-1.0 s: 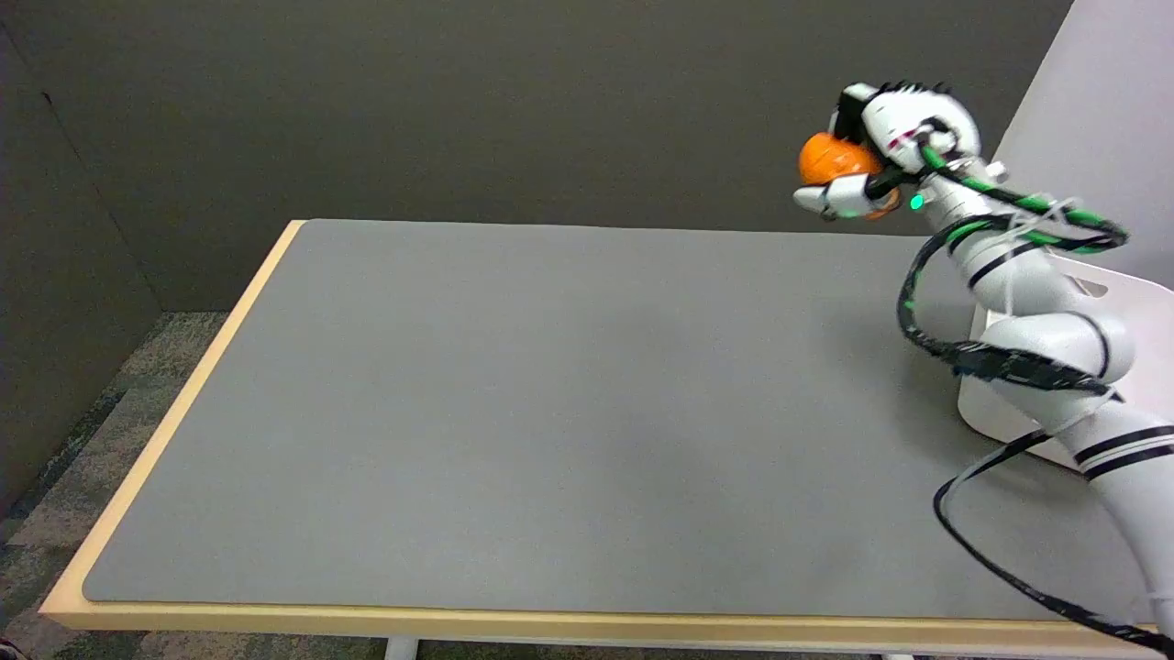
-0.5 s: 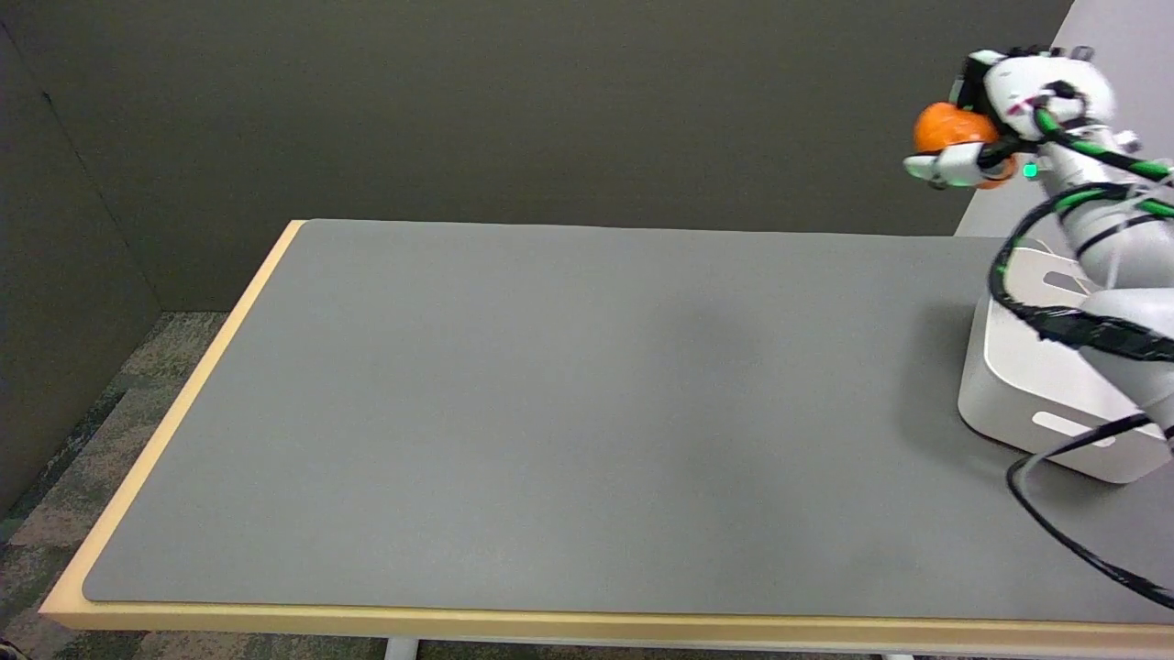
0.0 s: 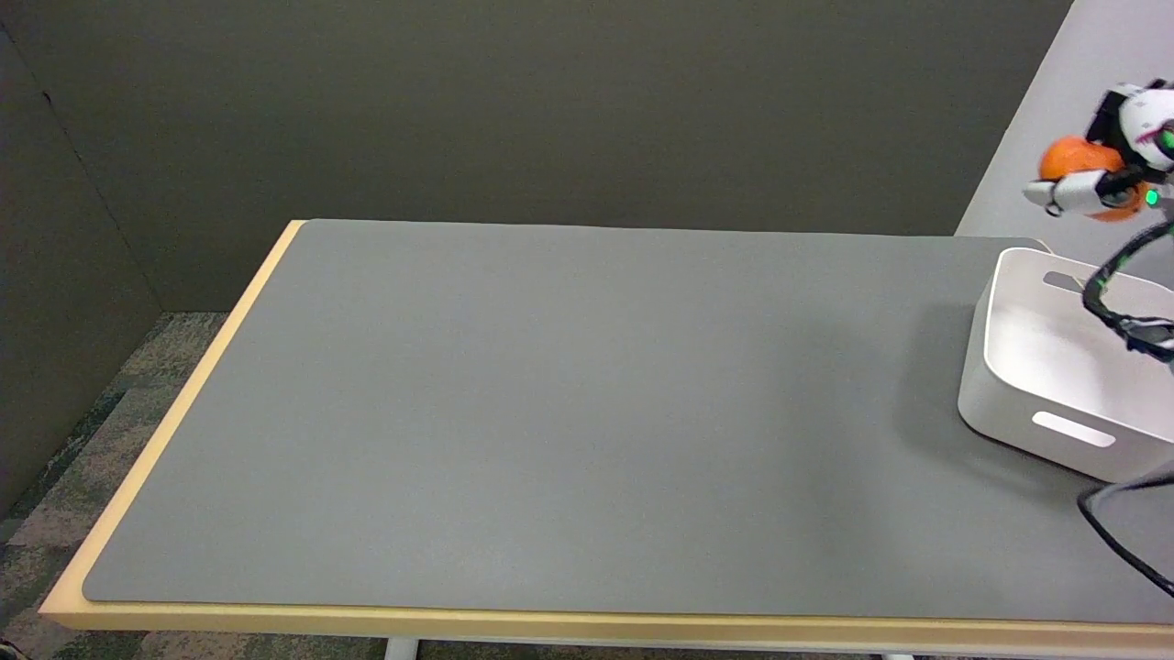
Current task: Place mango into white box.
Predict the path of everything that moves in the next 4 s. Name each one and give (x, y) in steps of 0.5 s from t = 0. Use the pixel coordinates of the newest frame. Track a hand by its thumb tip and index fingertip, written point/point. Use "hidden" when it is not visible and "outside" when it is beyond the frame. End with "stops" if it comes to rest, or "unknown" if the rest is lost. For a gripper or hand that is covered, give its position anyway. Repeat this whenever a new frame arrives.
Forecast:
orange mango: (1091, 178) (1121, 249) (1113, 320) (1092, 349) (1076, 351) (1061, 353) (1051, 354) hidden hidden
white five-fingered robot hand: (1027, 191)/(1077, 152) (1057, 259)/(1110, 226) (1050, 322)/(1102, 298) (1034, 333)/(1092, 305) (1029, 296)/(1103, 252) (1023, 259)/(1114, 199) (1002, 232)/(1099, 160) (958, 220)/(1045, 143) (913, 208)/(990, 126)

